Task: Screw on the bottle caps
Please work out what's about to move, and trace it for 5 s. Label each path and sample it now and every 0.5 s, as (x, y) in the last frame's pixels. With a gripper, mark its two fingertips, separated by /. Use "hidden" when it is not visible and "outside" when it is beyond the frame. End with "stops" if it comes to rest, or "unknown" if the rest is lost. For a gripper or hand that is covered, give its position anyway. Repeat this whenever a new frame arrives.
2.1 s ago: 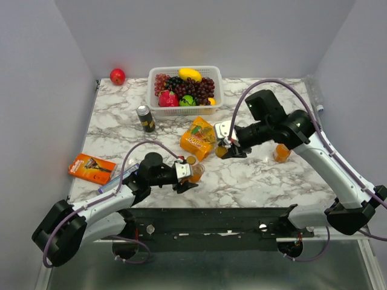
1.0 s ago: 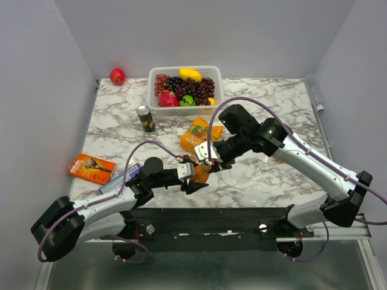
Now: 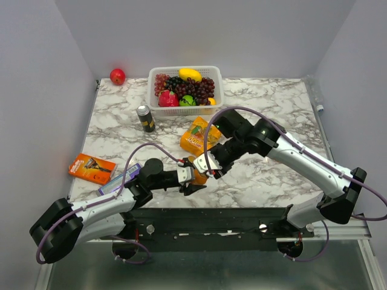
orange juice bottle: (199, 176) (199, 176) (197, 172) (194, 166) (192, 164) (191, 163) (191, 163) (195, 170) stops
gold bottle cap: (205, 169) hidden hidden hidden hidden hidden (193, 155) (200, 165) (203, 168) (204, 166) (204, 165)
robot's left gripper: (204, 170)/(207, 185) (204, 170)/(207, 186) (200, 167)/(205, 181) (195, 160)/(202, 174) (193, 160)/(200, 173) (190, 159)/(198, 171) (192, 161)/(199, 174) (197, 167)/(198, 183) (198, 168)/(198, 184) (199, 166)/(199, 182) (199, 165)/(200, 181)
robot's right gripper: (209, 174)/(203, 165) (208, 174)/(202, 166) (203, 170)/(199, 161) (196, 163)/(196, 155) (193, 159)/(198, 153) (189, 154)/(195, 148) (187, 145)/(195, 129) (214, 162)/(207, 140) (217, 172)/(204, 156) (210, 172)/(199, 160) (206, 169)/(200, 161)

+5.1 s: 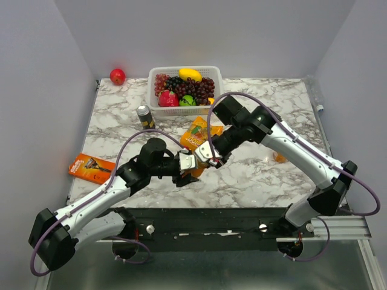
orange juice bottle: (197, 170) (190, 156) (188, 156) (191, 162) (196, 166) (196, 167) (195, 167) (194, 166) (201, 159) (224, 144) (255, 125)
gold bottle cap: (204, 164) hidden hidden (196, 156) (202, 161) (202, 163) (203, 163) hidden hidden hidden hidden
robot's left gripper: (198, 164)/(200, 179) (188, 154)/(195, 168) (184, 153)/(191, 166) (191, 161)/(194, 177) (197, 164)/(197, 179) (197, 164)/(197, 180) (197, 165)/(197, 180) (195, 163)/(197, 178) (192, 154)/(197, 175) (178, 148)/(187, 168) (172, 144)/(182, 163)
robot's right gripper: (205, 167)/(199, 159) (193, 154)/(191, 146) (189, 153)/(190, 145) (213, 161)/(209, 144) (204, 164)/(197, 147) (206, 169)/(197, 157) (204, 167)/(198, 158) (198, 163)/(194, 154) (202, 159)/(200, 150) (233, 129)/(235, 122) (256, 118)/(259, 112)

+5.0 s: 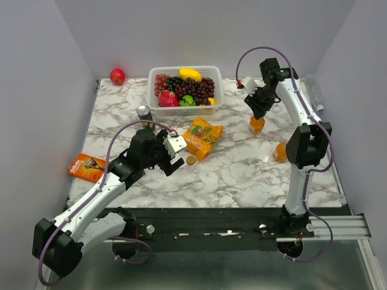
orange juice bottle: (282, 152) (282, 152) (282, 152) (282, 152) (282, 152) (284, 150) (271, 145) (247, 144) (221, 146) (218, 147) (186, 135)
robot's left gripper: (172, 144)/(182, 163) (172, 145)/(182, 163) (175, 144)/(185, 163) (178, 140)/(189, 158) (179, 139)/(190, 157) (180, 141)/(190, 159) (184, 144)/(193, 162) (208, 143)/(216, 162) (216, 140)/(224, 159) (217, 143)/(223, 158) (186, 131)/(195, 145)
robot's right gripper: (256, 118)/(260, 113) (255, 123)/(259, 117) (253, 123)/(261, 114) (279, 144)/(291, 135) (279, 149)/(290, 140) (283, 146)/(293, 139) (283, 145)/(283, 145) (240, 144)/(240, 144) (226, 142)/(226, 142) (223, 144)/(223, 144) (227, 126)/(229, 114)

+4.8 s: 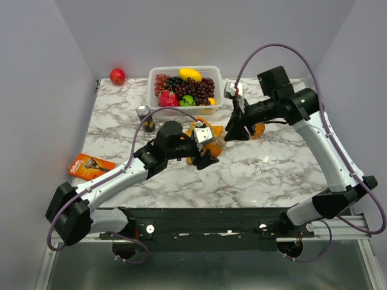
orange juice bottle: (215, 147) (153, 122) (124, 116) (120, 117) (120, 117) (122, 118) (158, 135) (194, 163) (202, 166) stops
gold bottle cap: (191, 160) (191, 160) (191, 160) hidden hidden hidden (205, 143) (216, 153) (211, 162) hidden hidden
robot's left gripper: (213, 144)/(219, 159) (151, 121)/(164, 128) (119, 117)/(135, 119) (120, 120)/(135, 121) (120, 120)/(135, 121) (121, 120)/(136, 121) (158, 130)/(169, 141) (199, 161)/(203, 177) (204, 159)/(209, 175) stops
robot's right gripper: (225, 138)/(226, 130) (204, 143)/(203, 130) (194, 162)/(190, 150) (193, 165)/(187, 153) (193, 165)/(188, 155) (192, 164)/(189, 157) (198, 155)/(195, 147) (221, 157)/(218, 147) (212, 165)/(208, 155) (209, 161)/(205, 151) (208, 164)/(204, 155)

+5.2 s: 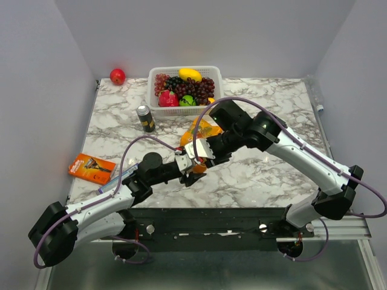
orange juice bottle: (200, 165) (194, 159) (190, 157) stops
robot's left gripper: (201, 158)/(207, 173) (193, 152)/(201, 166) (188, 151)/(197, 165) stops
robot's right gripper: (207, 163)/(203, 154) (199, 157)/(198, 147) (196, 152)/(197, 143) (194, 152)/(197, 144) (193, 151)/(196, 143) (192, 152)/(195, 139) (189, 149)/(193, 135) (192, 142)/(194, 133) (192, 145)/(194, 137) (191, 148)/(193, 138) (190, 145)/(194, 127)

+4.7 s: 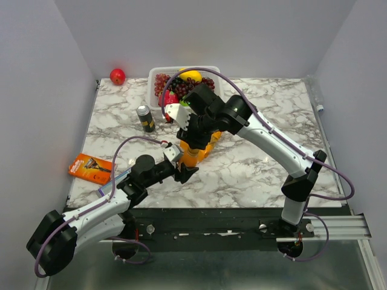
orange juice bottle: (190, 158) (190, 155) (192, 155) (192, 154) (189, 152) (188, 147) (189, 145) (190, 148) (190, 149) (190, 149) (187, 143)
gold bottle cap: (193, 149) (193, 147) (196, 148) hidden hidden hidden (193, 137) hidden hidden hidden (189, 130)
robot's left gripper: (190, 155)/(199, 167) (190, 153)/(199, 166) (195, 152)/(203, 167) (196, 150)/(204, 164) (192, 147)/(200, 159) (187, 140)/(196, 152) (191, 144)/(199, 157) (193, 145)/(201, 158) (193, 145)/(201, 157) (192, 144)/(199, 156) (187, 138)/(196, 149)
robot's right gripper: (191, 148)/(193, 138) (205, 158)/(206, 133) (198, 161)/(192, 136) (200, 164)/(192, 140) (202, 161)/(195, 138) (212, 165)/(208, 143) (201, 152)/(196, 128) (197, 156)/(189, 132) (198, 157)/(191, 134) (200, 156)/(194, 134) (216, 168)/(210, 149)

